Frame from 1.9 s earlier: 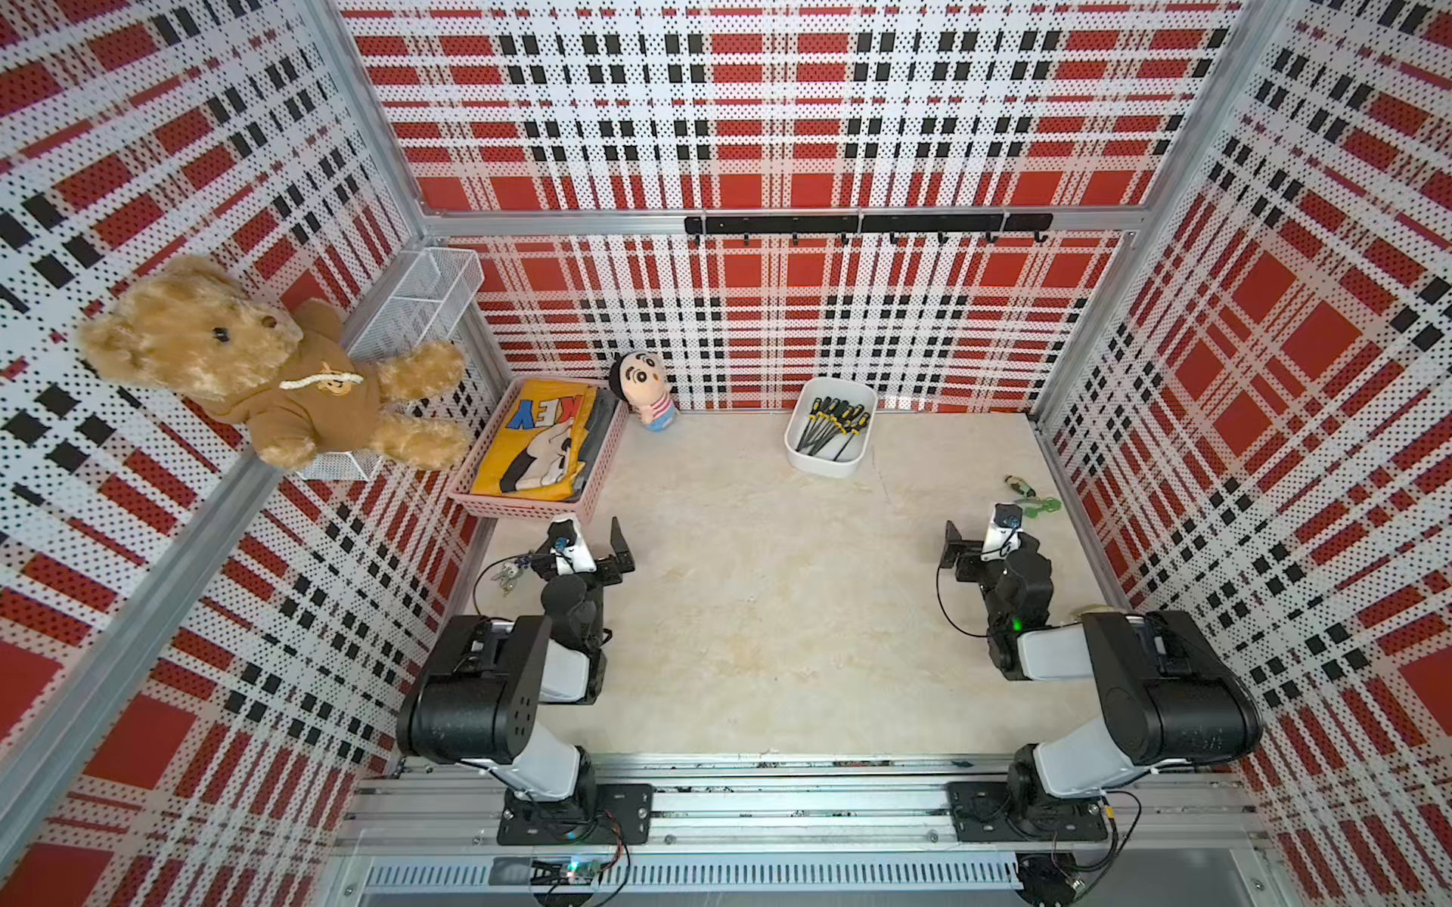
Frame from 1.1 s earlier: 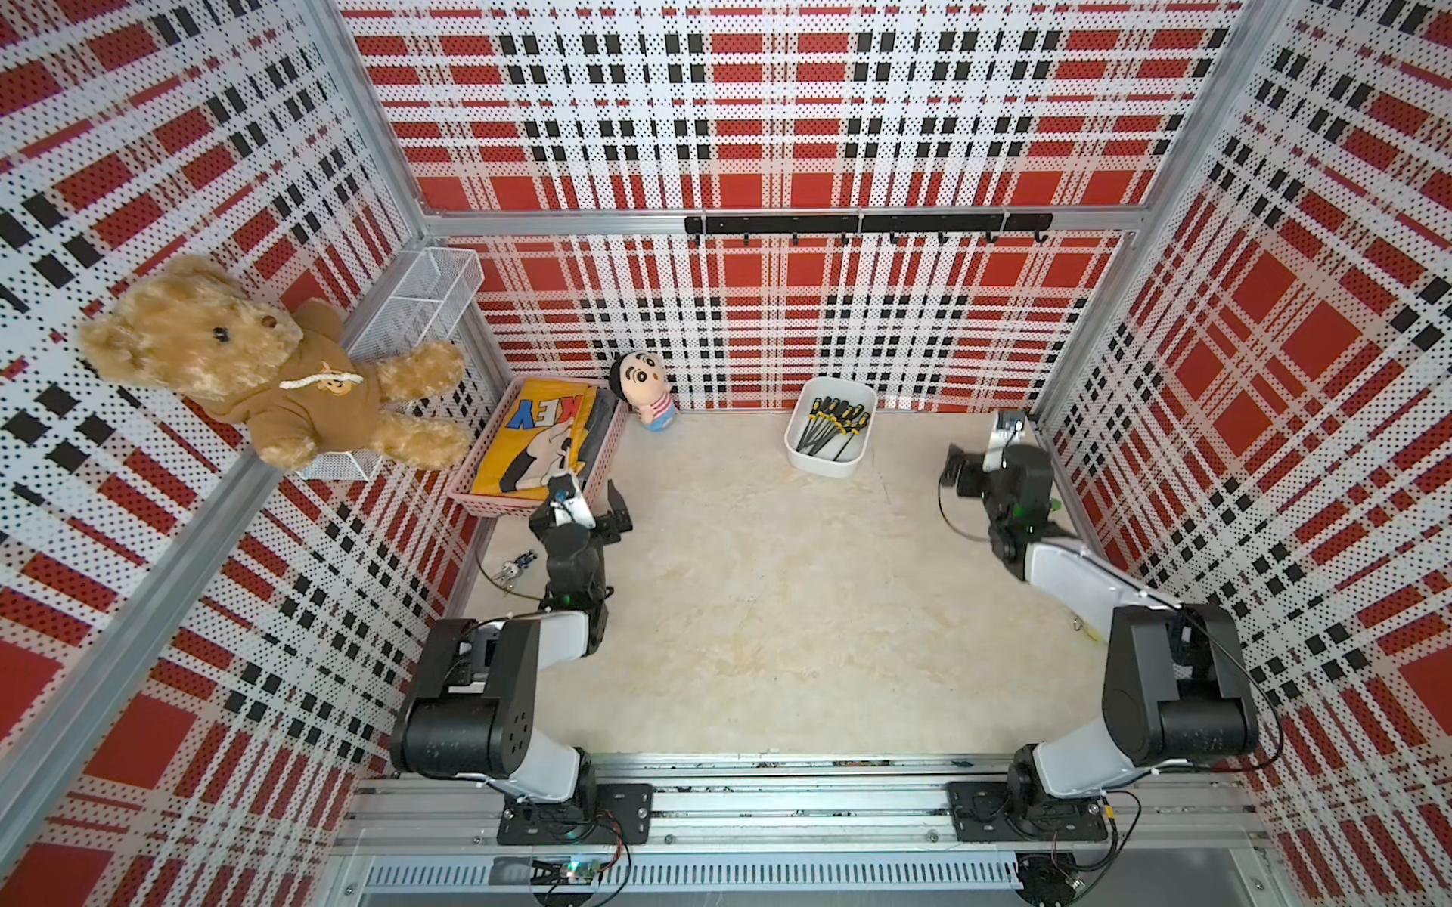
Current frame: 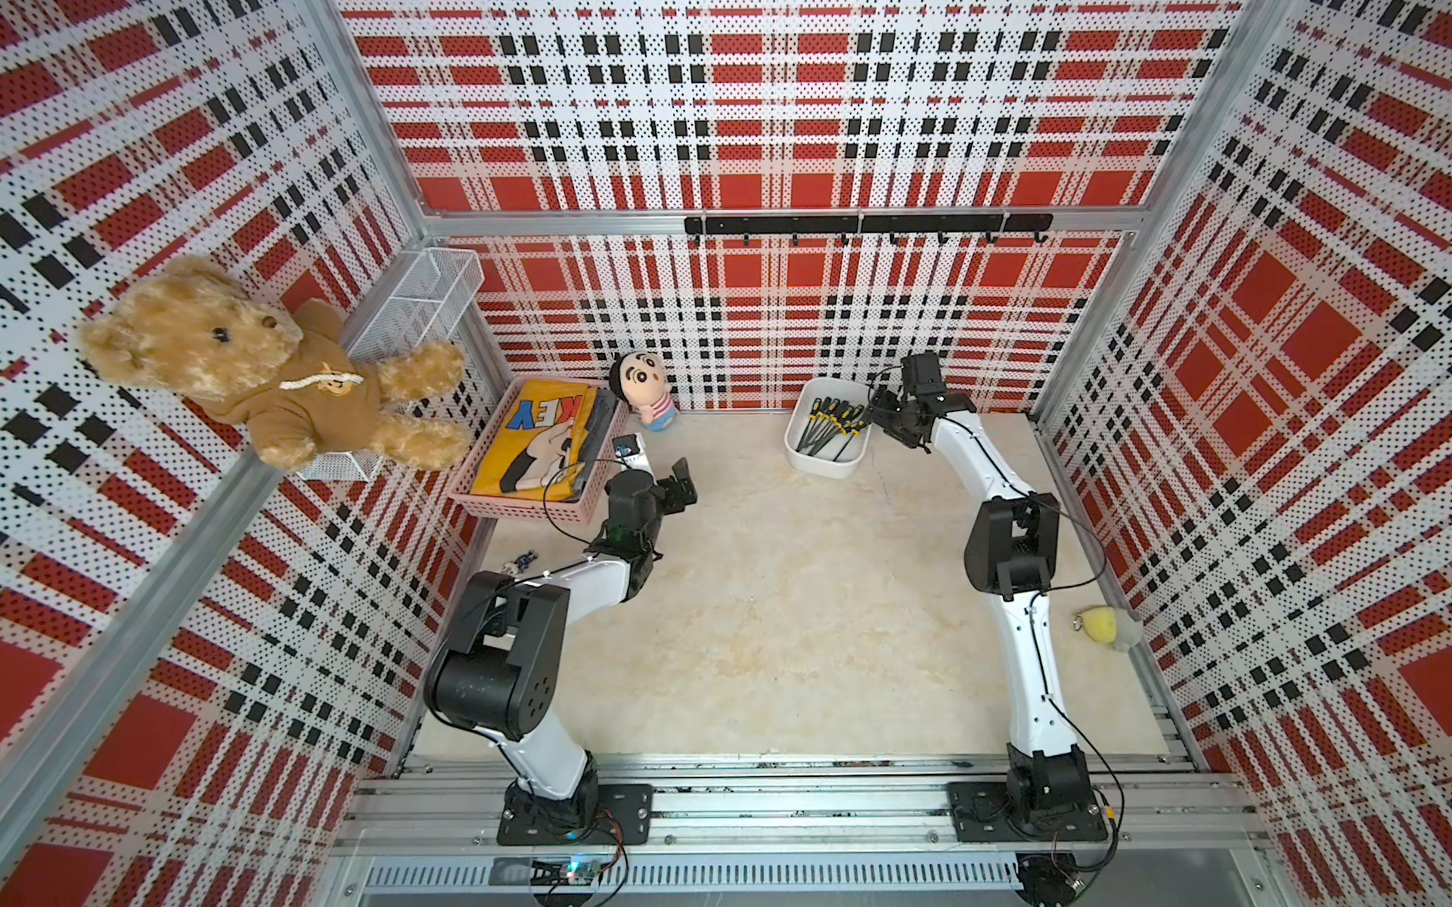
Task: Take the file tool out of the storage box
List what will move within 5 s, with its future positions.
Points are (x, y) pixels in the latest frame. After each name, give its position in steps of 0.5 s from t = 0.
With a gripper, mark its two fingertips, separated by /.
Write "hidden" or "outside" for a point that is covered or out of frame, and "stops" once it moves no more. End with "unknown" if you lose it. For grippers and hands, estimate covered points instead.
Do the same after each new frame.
white storage box: (830, 426) (830, 426) (833, 426) (851, 458) (894, 523) (907, 537) (912, 538) (935, 544) (957, 542) stops
file with black-yellow handle: (830, 426) (830, 426) (833, 426) (847, 460) (886, 528) (898, 541) (901, 543) (921, 547) (944, 544) stops
file with black-yellow handle: (824, 424) (824, 424) (826, 424) (840, 460) (879, 526) (891, 539) (894, 541) (914, 547) (937, 544) stops
flat file with black-yellow handle: (835, 431) (835, 431) (837, 431) (851, 465) (890, 534) (902, 548) (905, 550) (926, 554) (948, 551) stops
file with black-yellow handle: (826, 426) (826, 426) (828, 426) (842, 462) (881, 528) (893, 541) (896, 543) (917, 550) (939, 549) stops
file with black-yellow handle: (844, 433) (844, 433) (846, 433) (864, 467) (908, 538) (922, 553) (926, 554) (948, 559) (969, 556) stops
robot's left gripper: (638, 472)/(686, 462) (652, 473)/(699, 464) (652, 474)/(699, 466) (656, 471)/(703, 463) (676, 466)/(722, 460) stops
robot's right gripper: (863, 413)/(892, 429) (858, 431)/(874, 440) (862, 448)/(866, 449) (882, 475)/(886, 476) (936, 556)/(941, 556) (937, 529)/(972, 533) (947, 539)/(950, 540) (976, 540)/(980, 540) (980, 530)/(1010, 528) (929, 488)/(949, 486) (942, 515)/(957, 517)

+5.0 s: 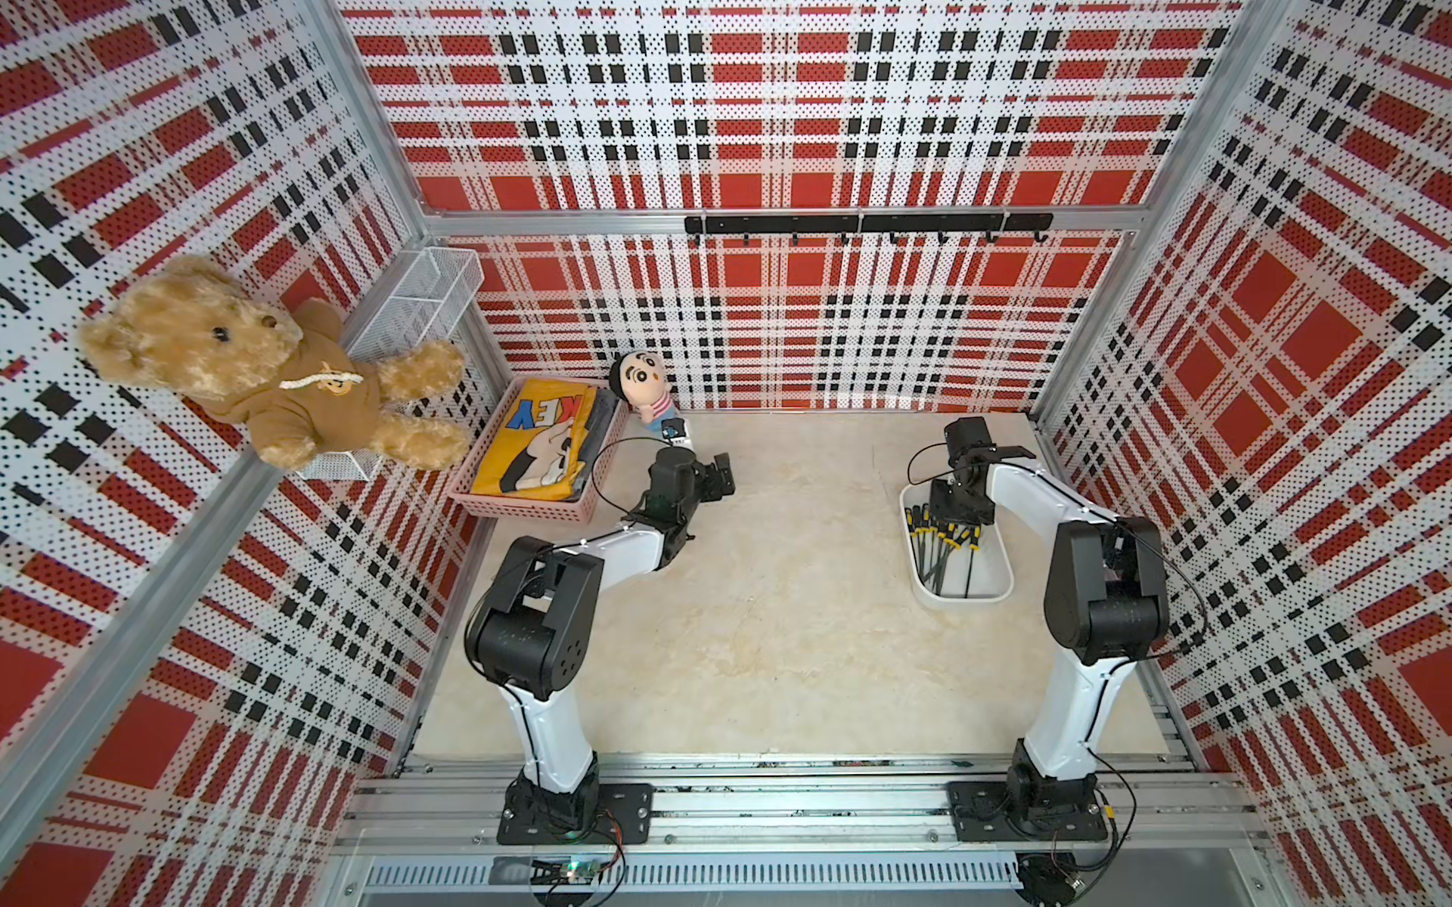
file with black-yellow handle: (944, 544) (944, 544) (944, 544) (944, 545) (931, 541) (840, 504) (812, 535) (824, 548) (828, 551) (829, 551) (850, 554)
robot's left gripper: (682, 463)/(728, 458) (681, 465)/(727, 459) (681, 465)/(727, 459) (681, 465)/(727, 459) (680, 465)/(727, 459) (638, 463)/(682, 448) (636, 474)/(680, 458) stops
robot's right gripper: (944, 516)/(958, 518) (953, 525)/(967, 529) (947, 525)/(963, 530) (943, 529)/(959, 534) (945, 518)/(954, 520) (842, 444)/(849, 444) (797, 516)/(803, 517) (818, 522)/(837, 523) (821, 511)/(840, 511) (826, 524)/(842, 524) (837, 526)/(845, 526)

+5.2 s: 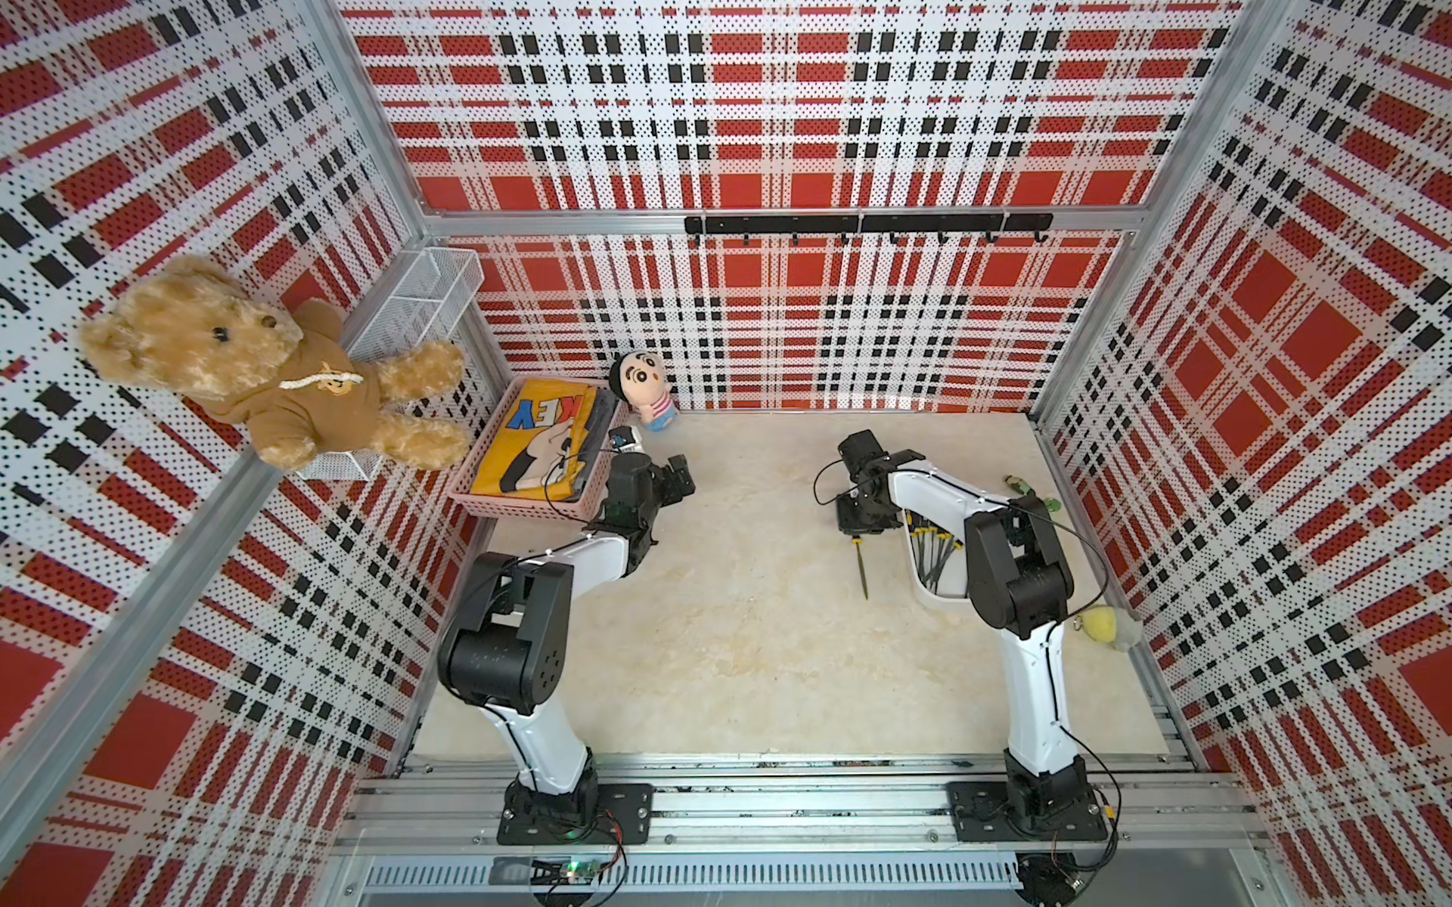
file with black-yellow handle: (937, 544) (937, 544) (937, 544) (937, 544) (937, 544) (937, 544) (937, 544) (937, 544) (937, 545) (936, 542) (899, 525)
robot's right gripper: (850, 530)/(858, 529) (844, 520)/(873, 520) (931, 463)/(955, 468) (959, 528)/(984, 533) (953, 542)/(977, 549) (959, 540)/(974, 544) (958, 531)/(977, 536) (928, 504)/(950, 509) (931, 517)/(949, 521) (935, 524)/(945, 526) (915, 451)/(924, 453)

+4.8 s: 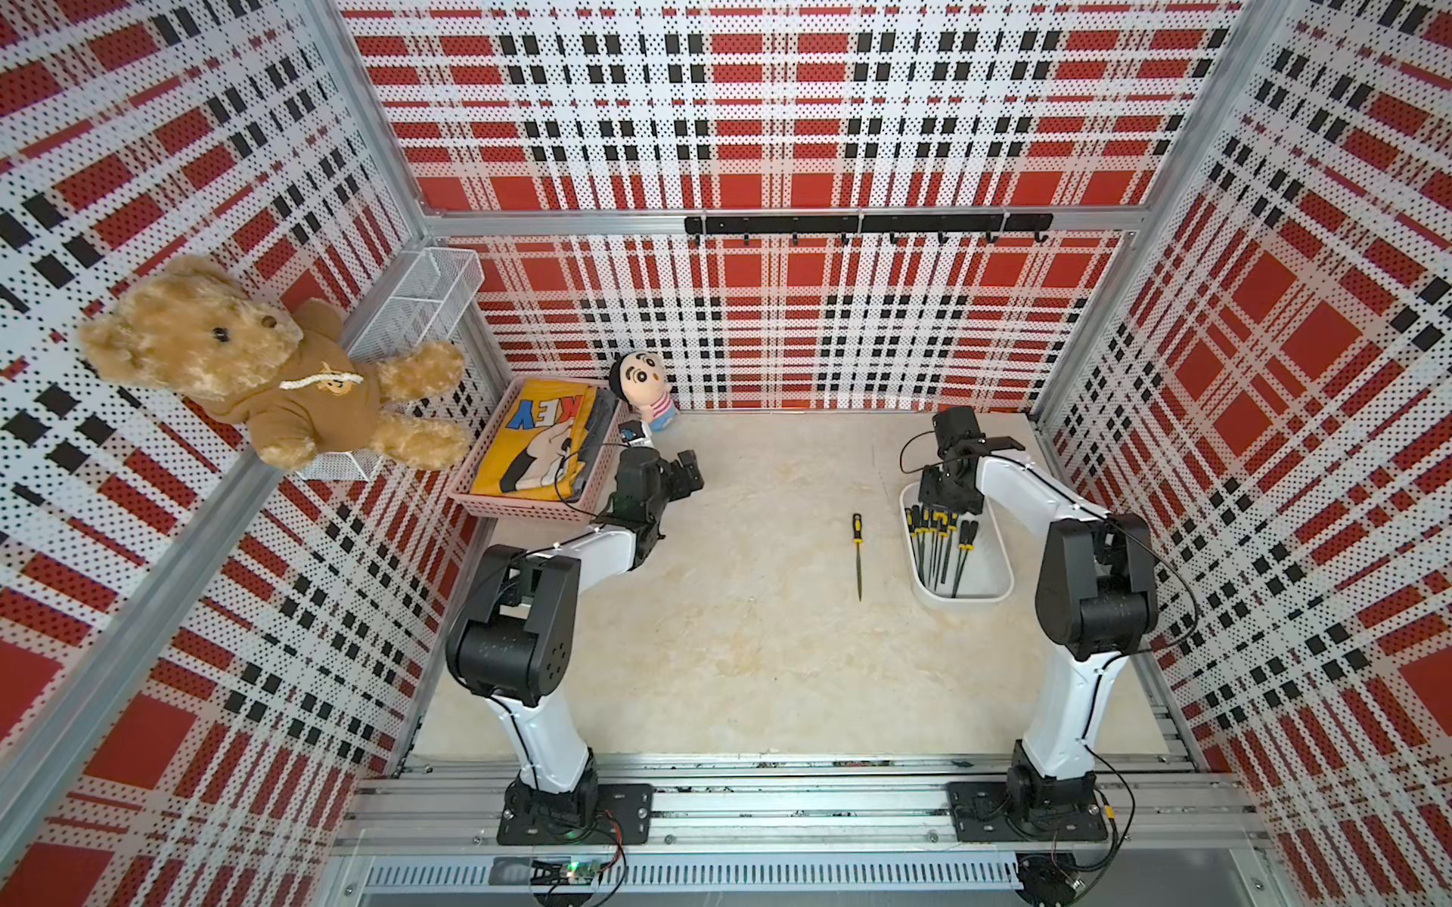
file with black-yellow handle: (935, 533) (844, 512) (833, 537) (839, 556) stops
robot's right gripper: (935, 501)/(944, 503) (840, 473)/(849, 474) (827, 507)/(836, 508) (835, 527)/(844, 528) (834, 530)/(851, 532) (828, 517)/(851, 519) (906, 480)/(923, 485) (945, 502)/(961, 506) stops

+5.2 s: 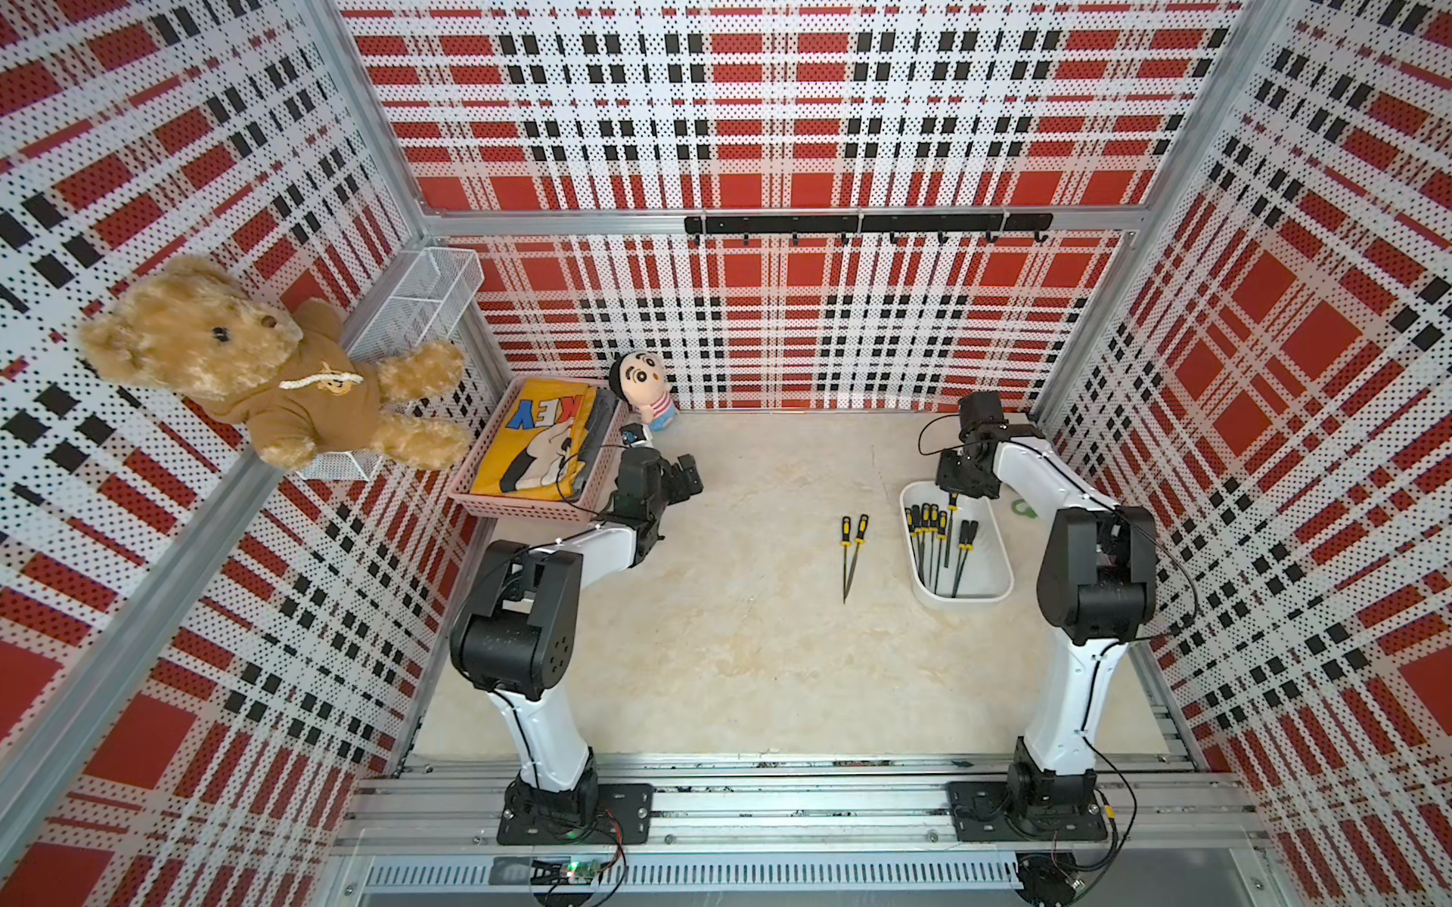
flat file with black-yellow handle: (951, 524) (875, 515) (835, 536) (829, 555) stops
file with black-yellow handle: (939, 549) (939, 549) (939, 549) (939, 549) (939, 549) (939, 549) (939, 549) (939, 549) (940, 549) (929, 526) (885, 490)
robot's right gripper: (949, 485)/(959, 487) (873, 459)/(882, 460) (824, 505)/(833, 506) (827, 518)/(835, 519) (819, 521)/(843, 524) (826, 469)/(852, 473) (935, 498)/(950, 503) (939, 523)/(955, 527) (940, 526)/(952, 529) (944, 526)/(952, 528) (883, 438)/(891, 439)

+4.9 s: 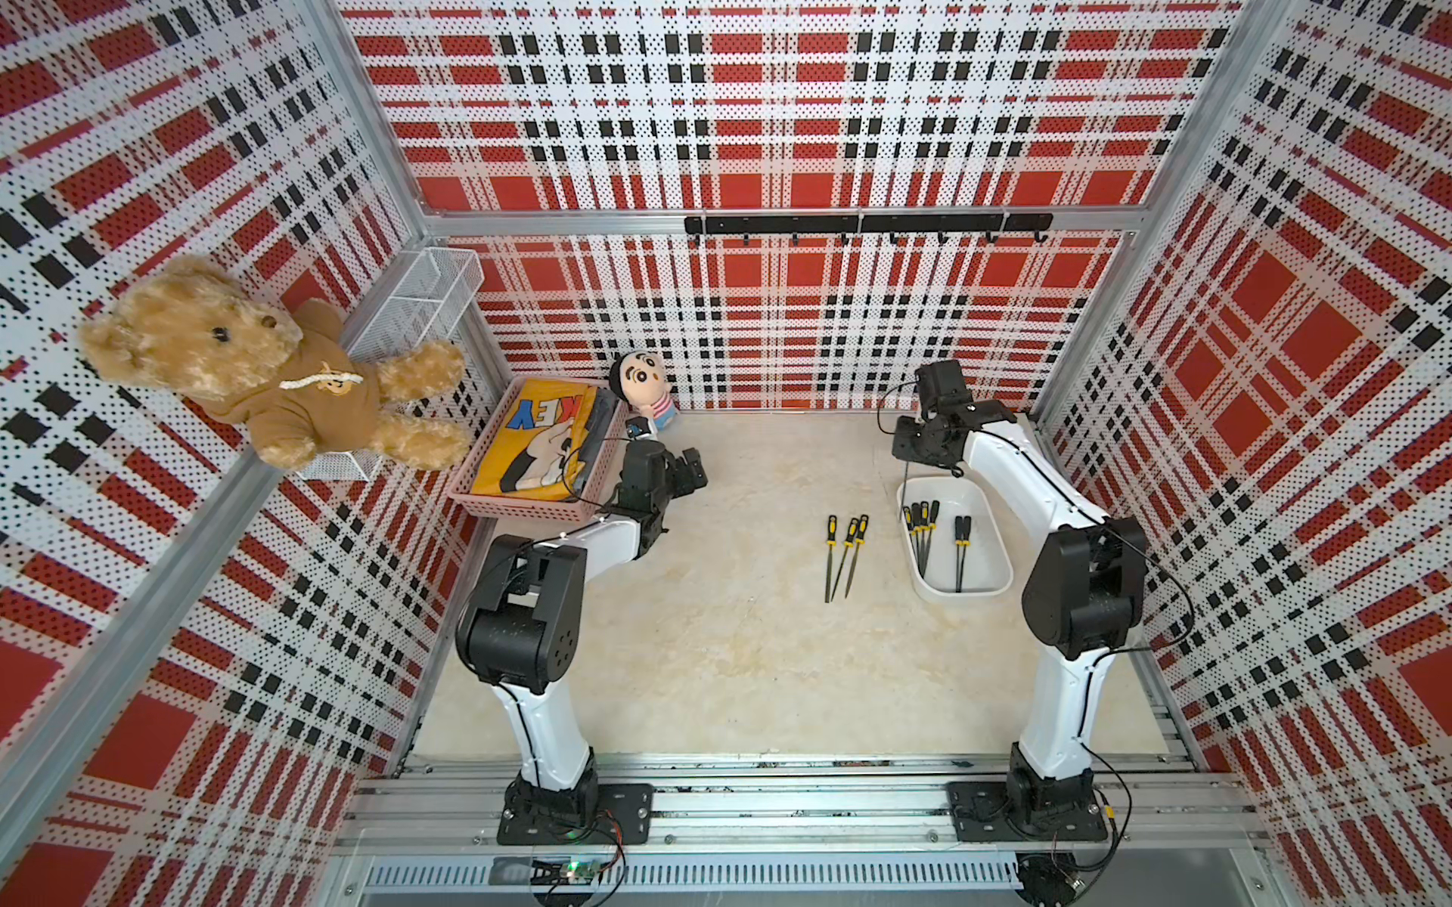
file with black-yellow handle: (905, 481) (803, 528) (808, 545) stops
file with black-yellow handle: (960, 551) hidden hidden hidden hidden (960, 551) (957, 551) (955, 551) (927, 547) (862, 536) (796, 526)
robot's right gripper: (905, 449)/(913, 451) (801, 500)/(808, 501) (804, 520)/(812, 521) (806, 530)/(817, 532) (802, 514)/(822, 515) (921, 487)/(934, 490) (948, 528)/(960, 531) (954, 531)/(967, 534) (955, 532)/(963, 533) (908, 468)/(916, 470) (795, 498)/(802, 500)

